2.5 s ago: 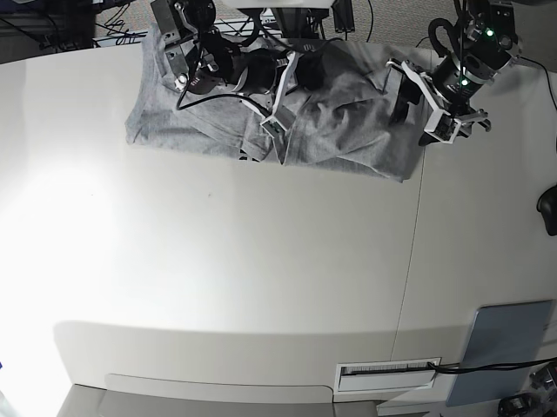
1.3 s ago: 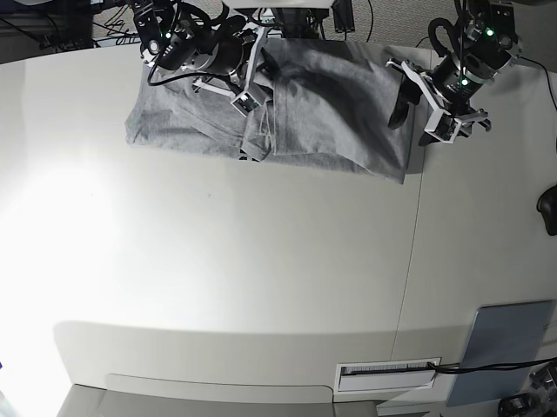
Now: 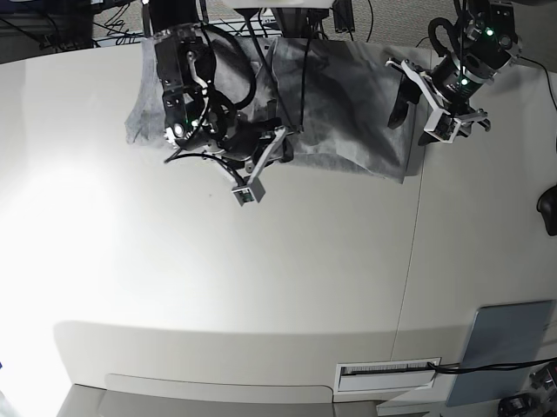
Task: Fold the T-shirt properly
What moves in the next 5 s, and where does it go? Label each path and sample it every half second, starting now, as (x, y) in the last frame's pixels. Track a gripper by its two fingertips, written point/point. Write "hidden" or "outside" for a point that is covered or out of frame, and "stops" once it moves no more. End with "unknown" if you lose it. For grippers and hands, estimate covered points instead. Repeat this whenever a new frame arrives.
grey T-shirt with black lettering: (271, 104) (271, 105) (271, 106) (259, 113) stops
robot's left gripper: (419, 144)/(392, 129) (419, 144)/(393, 129) (419, 144)/(392, 129) (422, 146)/(395, 131) (422, 146)/(395, 131) (422, 146)/(395, 131) (422, 146)/(395, 131) (420, 148)/(394, 137) (407, 164)/(384, 154) stops
robot's right gripper: (289, 147)/(273, 151) (293, 140)/(277, 143) (288, 152)/(286, 153) (254, 170)/(252, 170) (275, 146)/(257, 156) (239, 76)/(223, 92) (213, 54)/(196, 69) (114, 104)/(94, 111) (109, 96)/(89, 100) (149, 53)/(132, 53) (142, 57)/(125, 55)

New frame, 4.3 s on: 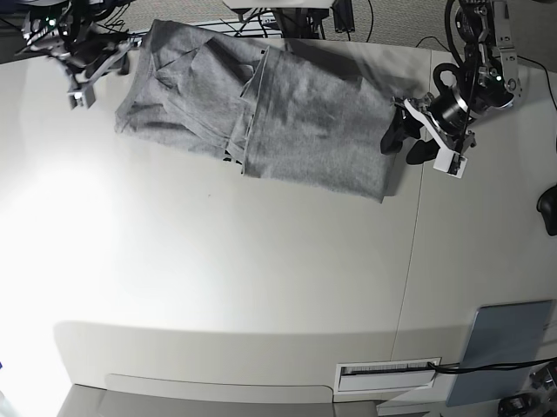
grey T-shirt with black lettering: (259, 113) (259, 113) (259, 113) (259, 113) (253, 114) (230, 115) (238, 117) (267, 120) (278, 123) (282, 124) (284, 125)
robot's left gripper: (407, 163)/(384, 154) (404, 163)/(381, 152) (404, 163)/(381, 152) (404, 161)/(381, 151) (406, 160)/(383, 150) (406, 160)/(383, 150) (397, 147)/(375, 137) (352, 114)/(333, 101) (351, 113)/(331, 100) (351, 113)/(331, 100) (391, 139)/(370, 128)
robot's right gripper: (130, 62)/(112, 63) (153, 51)/(136, 50) (162, 59)/(145, 58) (185, 74)/(172, 74) (176, 73)/(173, 73) (114, 105)/(111, 104) (194, 141)/(190, 141) (316, 132)/(312, 134) (336, 117)/(333, 119) (379, 107)/(365, 120) (342, 142)/(325, 157)

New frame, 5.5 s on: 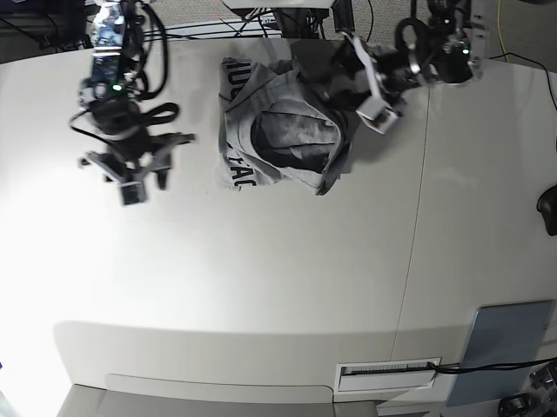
grey T-shirt with black lettering: (284, 125) (284, 125) (285, 123) (305, 111) (306, 111) (308, 111) (325, 122) (350, 137) (351, 137) (352, 137) (342, 153)
robot's left gripper: (329, 108)/(311, 88) (314, 101)/(293, 84) (324, 99)/(323, 98) (394, 68)/(392, 67) (426, 148)/(398, 136) (360, 171)/(336, 162) (384, 192)/(382, 192) (425, 199)/(403, 194) (382, 114)/(381, 113) (384, 82)/(383, 81) (386, 117)/(385, 117)
robot's right gripper: (176, 178)/(156, 182) (134, 157)/(114, 159) (134, 159)/(114, 161) (134, 159)/(114, 162) (134, 159)/(114, 162) (133, 157)/(114, 160) (133, 157)/(114, 159) (137, 158)/(117, 160) (195, 187)/(194, 187) (280, 221)/(280, 221) (274, 190)/(274, 191)

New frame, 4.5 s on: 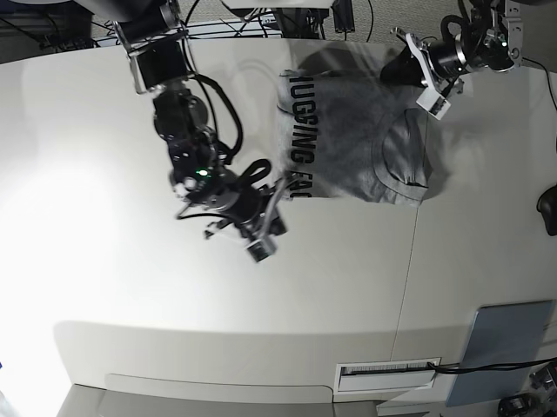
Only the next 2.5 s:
grey T-shirt with black lettering: (352, 137) (342, 153) (331, 168) (318, 176) stops
robot's left gripper: (384, 82)/(383, 81) (386, 117)/(385, 117) (377, 185)/(376, 185) (369, 222)/(369, 222) (447, 148)/(446, 148) (444, 6)/(443, 5)
robot's right gripper: (280, 221)/(280, 221) (274, 190)/(274, 191) (252, 139)/(252, 140) (228, 137)/(227, 137) (141, 94)/(140, 94) outside

